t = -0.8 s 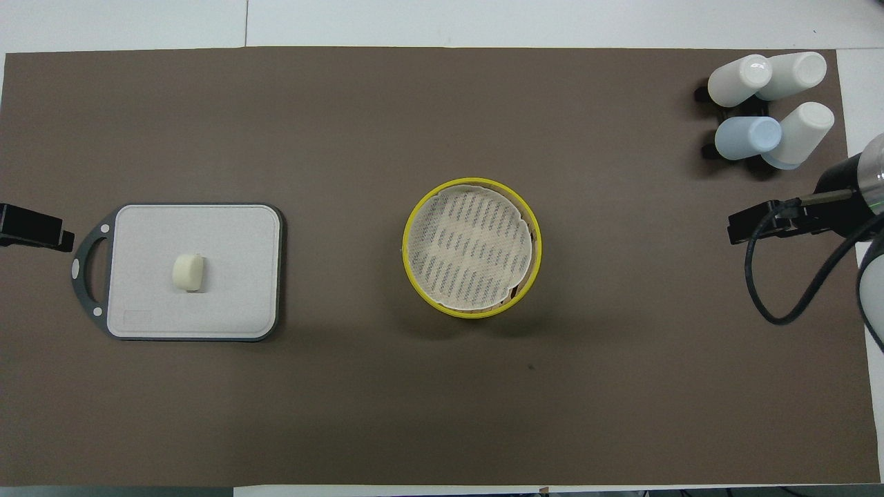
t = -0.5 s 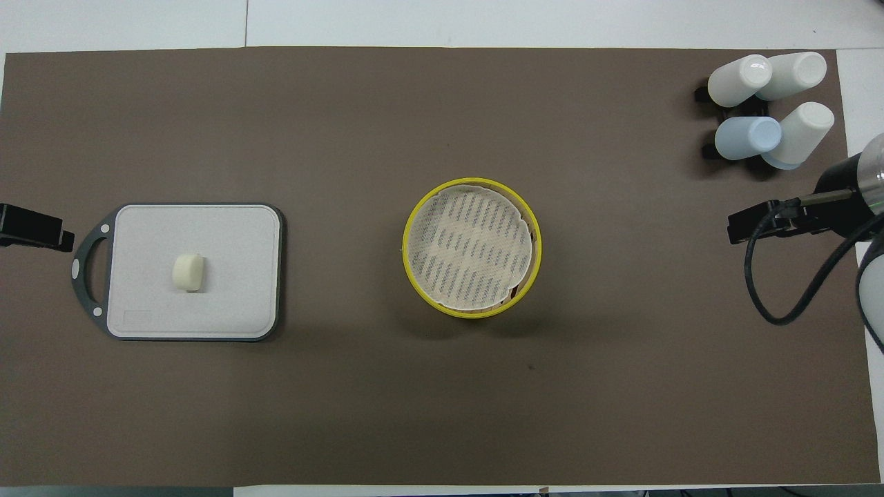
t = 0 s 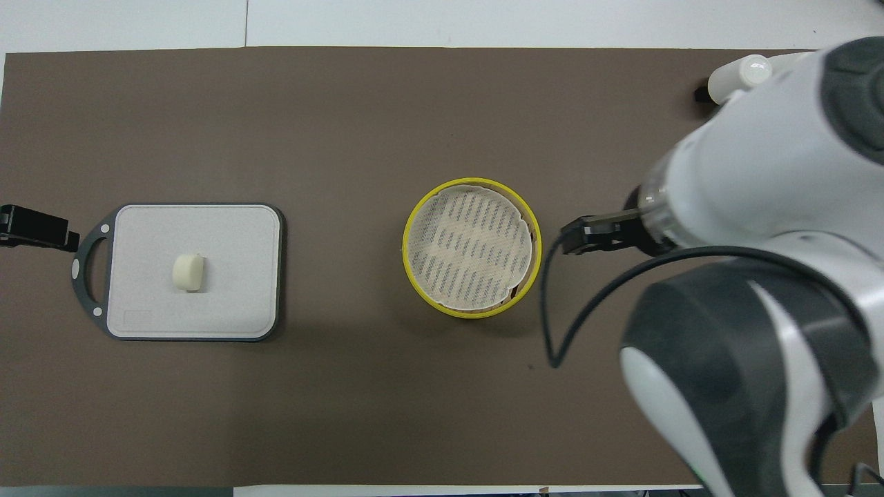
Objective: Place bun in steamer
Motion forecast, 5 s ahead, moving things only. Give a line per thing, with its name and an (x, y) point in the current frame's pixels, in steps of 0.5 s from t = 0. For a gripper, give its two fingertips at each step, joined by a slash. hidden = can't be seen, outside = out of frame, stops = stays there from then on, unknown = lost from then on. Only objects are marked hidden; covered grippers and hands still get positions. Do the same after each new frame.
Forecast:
small white bun: (189, 272) (189, 272) (189, 272) (191, 271) (190, 253) hidden hidden hidden (452, 243) hidden hidden
yellow-rimmed woven steamer lid: (472, 247) (472, 247) (472, 247) (473, 247) (475, 246) hidden (729, 175) (729, 177) (672, 181) (556, 214) (481, 242)
robot's left gripper: (70, 241)/outside (155, 272)/(98, 273) (210, 285)/(161, 285) (214, 279)/(170, 279) (199, 274)/(187, 273) (265, 193)/(250, 197) (444, 232)/(430, 235) (460, 250)/(446, 252) (441, 238)/(390, 251) (185, 218)/(118, 235) (110, 234)/(39, 240)
robot's right gripper: (660, 235)/(586, 245) (439, 249)/(380, 253) (431, 267)/(378, 273) (420, 272)/(397, 275) (445, 245)/(438, 246) (619, 205)/(613, 208) (639, 213)/(634, 215) (640, 214)/(635, 217) (636, 213)/(630, 215) (441, 239)/(436, 240) (427, 251)/(422, 252)

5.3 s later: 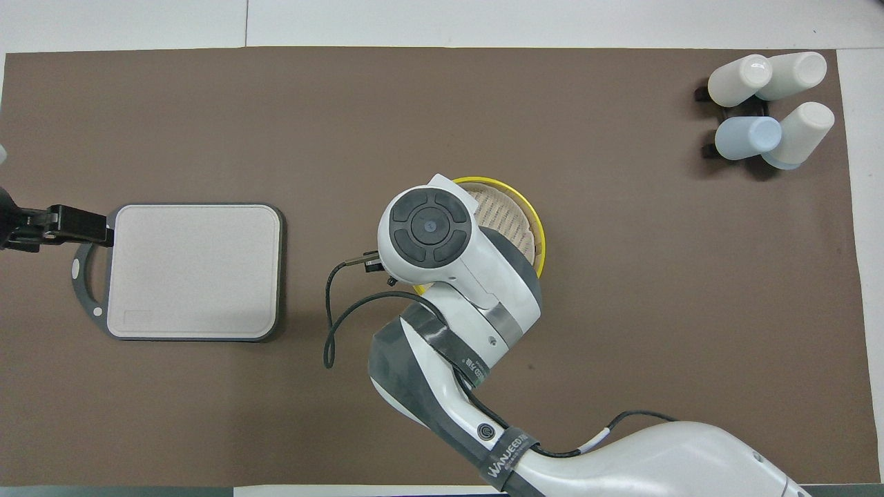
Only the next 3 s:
robot's left gripper: (107, 236)/(36, 242) (99, 230)/(27, 236) (91, 233)/(16, 238) (83, 230)/(7, 234) stops
robot's right gripper: (411, 259)/(405, 260) (407, 256)/(402, 257) (415, 256)/(384, 260) (461, 230)/(414, 234) (671, 206)/(601, 205) (726, 229)/(649, 232) (761, 219)/(686, 225)

